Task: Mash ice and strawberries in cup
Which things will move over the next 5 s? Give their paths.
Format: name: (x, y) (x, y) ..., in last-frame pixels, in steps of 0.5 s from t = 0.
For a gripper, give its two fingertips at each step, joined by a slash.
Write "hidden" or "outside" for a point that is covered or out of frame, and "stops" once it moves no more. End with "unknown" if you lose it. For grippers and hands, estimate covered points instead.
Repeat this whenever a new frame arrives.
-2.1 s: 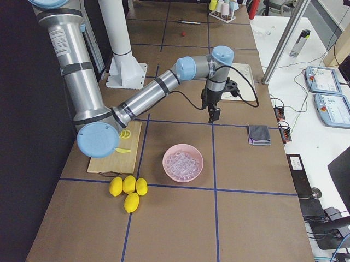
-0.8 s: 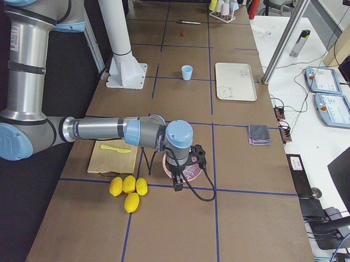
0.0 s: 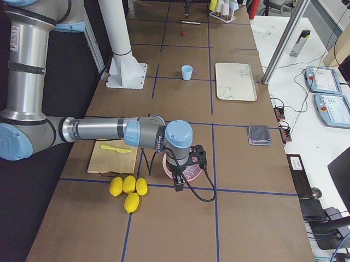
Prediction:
red strawberry: (184, 34) (184, 34) (184, 34) (184, 34) (184, 34) (183, 32) (181, 26) (181, 27) (184, 37) (188, 51) (188, 61)
robot's left gripper: (188, 13)/(187, 18) (184, 23)/(182, 28) (185, 28)/(183, 33) (185, 31)/(183, 36) (184, 33)/(183, 36) (184, 33)/(183, 35) (182, 27)/(181, 29) (182, 23)/(181, 25) (184, 36)/(184, 38) (187, 50)/(188, 53) (188, 61)/(189, 64)

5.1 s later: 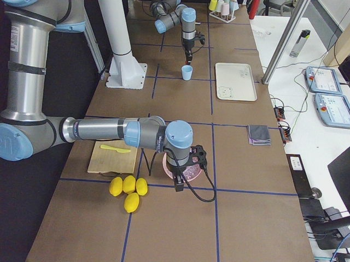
robot's left gripper: (188, 62)/(188, 65) (187, 60)/(189, 66) (186, 54)/(187, 61) (193, 35)/(191, 42) (199, 18)/(196, 24) (199, 17)/(196, 21) (196, 18)/(193, 22) stops

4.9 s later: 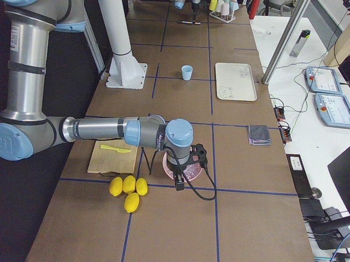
steel muddler with black tip: (189, 22) (189, 22) (189, 22) (189, 22) (192, 21) (197, 18) (202, 16) (206, 14) (208, 18) (206, 27) (200, 37)
robot's left gripper: (194, 19)/(193, 24) (194, 19)/(193, 24) (194, 20)/(193, 24) (194, 22)/(194, 24) (195, 22)/(195, 23) (199, 20)/(198, 21) (207, 15)/(205, 16) (212, 11)/(210, 12) (215, 15)/(213, 15) (206, 25)/(202, 25) (202, 33)/(198, 33)

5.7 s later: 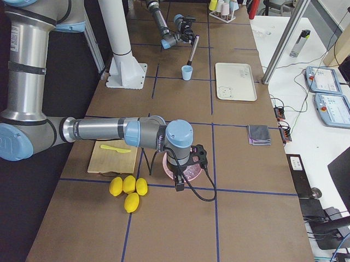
steel muddler with black tip: (193, 51) (189, 55) (187, 56) (186, 54) (190, 48) (190, 40) (186, 31) (182, 22) (183, 9) (184, 7) (186, 6)
robot's left gripper: (197, 45)/(193, 45) (194, 48)/(191, 48) (188, 53)/(185, 54) (187, 51)/(183, 52) (194, 43)/(190, 43) (196, 36)/(192, 36) (190, 28)/(188, 29) (186, 18)/(183, 21) (188, 9)/(186, 12) (191, 6)/(190, 9) (192, 6)/(191, 8)

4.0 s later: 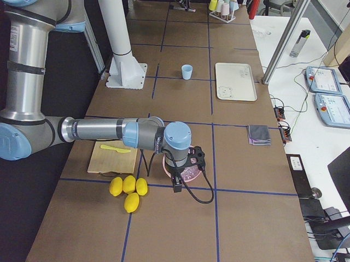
steel muddler with black tip: (183, 9) (184, 7) (186, 6) (187, 6) (188, 6) (190, 13) (189, 18) (188, 22) stops
robot's left gripper: (188, 9)/(187, 11) (191, 6)/(190, 9) (192, 6)/(191, 8) (194, 5)/(193, 7) (193, 7)/(193, 9) (195, 12)/(195, 13) (194, 20)/(194, 21) (192, 22)/(192, 24) stops

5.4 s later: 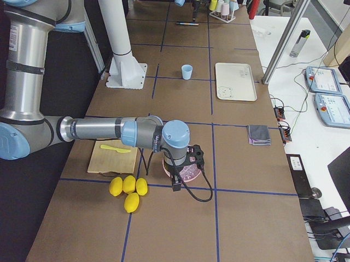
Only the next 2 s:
robot's left gripper: (194, 19)/(193, 24) (197, 1)/(196, 5) outside stops

